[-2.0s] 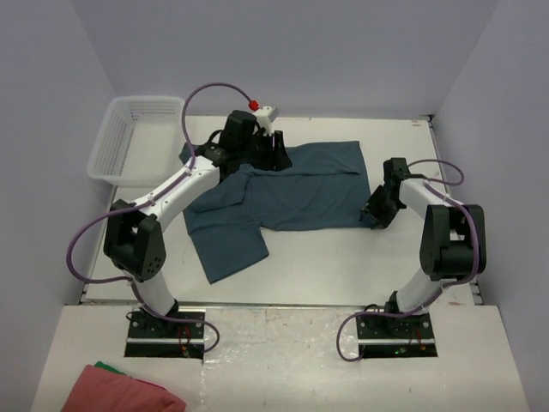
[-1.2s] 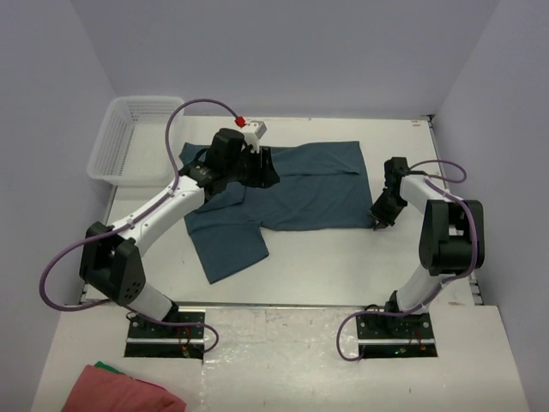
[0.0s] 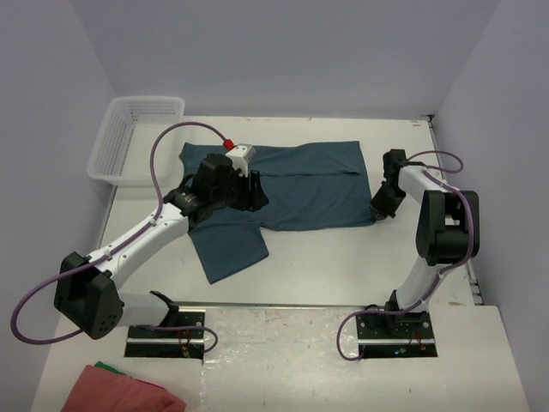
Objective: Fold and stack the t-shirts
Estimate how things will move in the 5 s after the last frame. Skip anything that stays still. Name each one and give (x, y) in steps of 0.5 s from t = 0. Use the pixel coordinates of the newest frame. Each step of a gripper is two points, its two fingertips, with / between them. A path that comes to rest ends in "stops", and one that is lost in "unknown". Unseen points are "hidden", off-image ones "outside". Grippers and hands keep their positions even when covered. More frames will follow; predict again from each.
dark blue t-shirt: (264, 196) (263, 195) (262, 195) (262, 195) (262, 195) (263, 193) (266, 189) (268, 184) (271, 179) (273, 174) (272, 173)
robot's left gripper: (255, 198)/(268, 201) (227, 235)/(241, 234) (218, 261)/(232, 259) (206, 275)/(219, 272) (210, 280)/(221, 277) (219, 279)/(219, 279) (222, 243)/(222, 243) (199, 211)/(199, 211) (203, 174)/(203, 174) (207, 143)/(207, 143) (202, 138)/(206, 137)
robot's right gripper: (373, 221)/(373, 221) (361, 211)/(361, 211) (360, 209)/(360, 209) (358, 210)/(358, 210) (359, 207)/(359, 207) (359, 206)/(359, 206) (361, 195)/(361, 195) (372, 190)/(372, 190) (373, 181)/(373, 181) (373, 174)/(373, 174) (363, 162)/(374, 166)

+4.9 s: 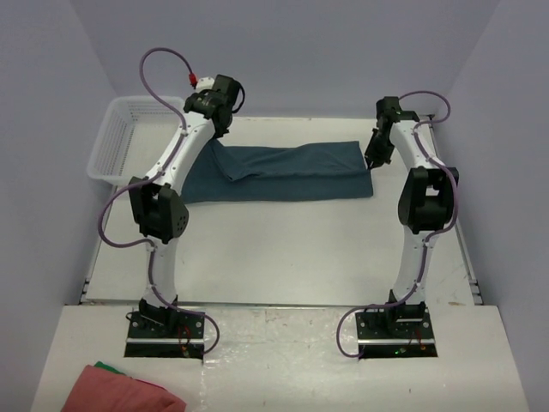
robot's left gripper: (207, 136)/(207, 136) (199, 125)/(213, 123) (208, 166)/(222, 164) (215, 186)/(228, 184) (227, 184)/(240, 183) (225, 186)/(238, 184) (223, 188)/(233, 187) (228, 191)/(232, 190) (232, 185)/(232, 185) (257, 142)/(265, 142) (264, 128)/(264, 128)
robot's right gripper: (370, 167)/(370, 167) (357, 127)/(374, 132) (324, 154)/(339, 157) (333, 147)/(349, 150) (338, 151)/(354, 154) (337, 151)/(352, 154) (335, 153)/(351, 156) (338, 153)/(353, 156) (338, 152)/(353, 156) (336, 153)/(351, 157) (340, 157)/(340, 157)

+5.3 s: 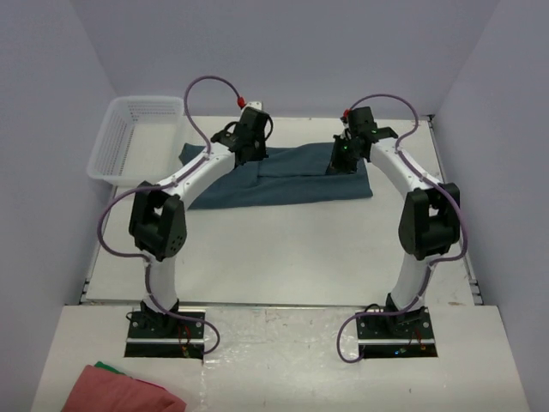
dark blue t-shirt: (274, 175) (274, 175) (275, 175) (279, 183) (280, 198) (282, 204) (283, 204) (283, 201) (273, 203) stops
robot's left gripper: (260, 153)/(260, 153) (245, 167)/(245, 167) (253, 161)/(253, 161) (265, 160)/(265, 160) (279, 162)/(279, 162) (272, 143)/(272, 143) (263, 173)/(263, 173) (269, 168)/(269, 168) (272, 163)/(272, 163) (256, 146)/(256, 146) (229, 188)/(229, 188)
robot's right gripper: (326, 172)/(326, 172) (314, 186)/(314, 186) (314, 194)/(314, 194) (305, 223)/(305, 223) (255, 255)/(255, 255) (273, 229)/(276, 229) (324, 220)/(324, 220) (316, 233)/(316, 233) (271, 248)/(271, 248) (292, 246)/(295, 245) (262, 264)/(267, 263)

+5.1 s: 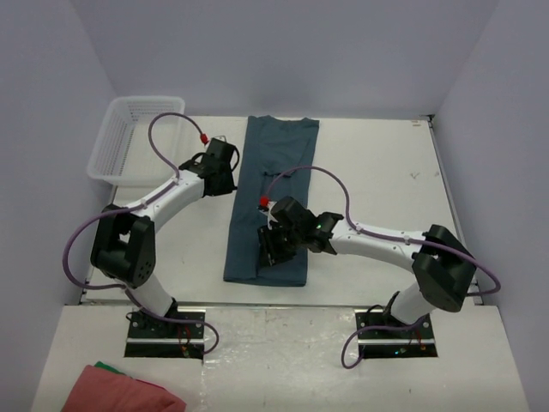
dark blue t-shirt: (272, 203) (272, 203) (272, 203) (272, 203) (273, 203) (276, 206) (278, 211) stops
robot's left gripper: (228, 190)/(228, 190) (226, 190)/(226, 190) (226, 188)/(226, 188) (228, 186)/(228, 186) (227, 186)/(227, 186) (227, 186)/(227, 186) (230, 188)/(230, 188) (242, 205)/(242, 205) (231, 236)/(237, 235) (239, 255)/(246, 255) (243, 262)/(249, 262)
robot's right gripper: (257, 268)/(263, 266) (245, 280)/(254, 278) (246, 282)/(256, 280) (250, 277)/(250, 277) (255, 274)/(255, 274) (264, 286)/(264, 286) (270, 292)/(270, 292) (274, 289)/(291, 286) (321, 270)/(340, 272) (314, 277)/(330, 280) (305, 281)/(315, 284)

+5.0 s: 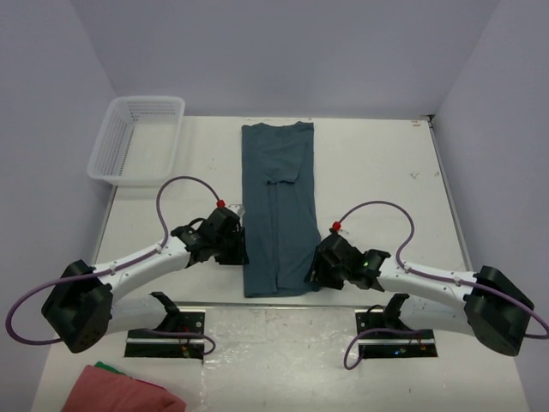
dark blue t-shirt: (280, 212) (280, 212) (280, 212) (280, 212) (281, 221) (281, 218) (282, 194) stops
robot's left gripper: (242, 262)/(248, 261) (241, 272)/(248, 272) (243, 289)/(251, 290) (252, 295)/(252, 295) (244, 303)/(244, 303) (251, 295)/(251, 295) (253, 205)/(253, 205) (253, 199)/(253, 199) (242, 158)/(253, 157) (282, 189)/(282, 189) (282, 202)/(282, 202)
robot's right gripper: (305, 280)/(317, 284) (309, 286)/(309, 286) (309, 286)/(309, 286) (309, 287)/(309, 287) (314, 297)/(314, 297) (316, 295)/(316, 295) (310, 218)/(310, 218) (304, 197)/(304, 197) (309, 161)/(326, 161) (311, 188)/(311, 188) (301, 193)/(301, 193)

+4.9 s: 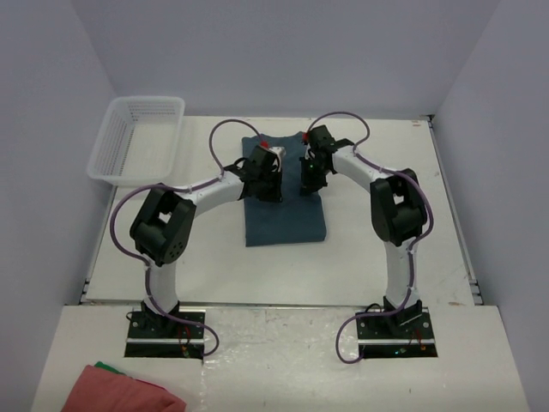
dark blue t-shirt: (282, 191) (282, 191) (280, 191) (280, 191) (280, 191) (278, 191) (278, 192) (278, 193) (278, 193) (277, 194) (274, 198)
robot's left gripper: (282, 200)/(282, 200) (273, 210)/(273, 210) (268, 211)/(268, 211) (235, 220)/(247, 220) (223, 240)/(239, 240) (224, 239)/(240, 238) (221, 237)/(238, 235) (223, 235)/(240, 233) (228, 245)/(244, 242) (238, 241)/(249, 239) (243, 243)/(243, 243)
robot's right gripper: (301, 194)/(301, 194) (314, 190)/(314, 190) (325, 187)/(328, 187) (315, 231)/(334, 235) (310, 229)/(326, 235) (300, 233)/(312, 237) (302, 238)/(313, 242) (308, 245)/(309, 245) stops

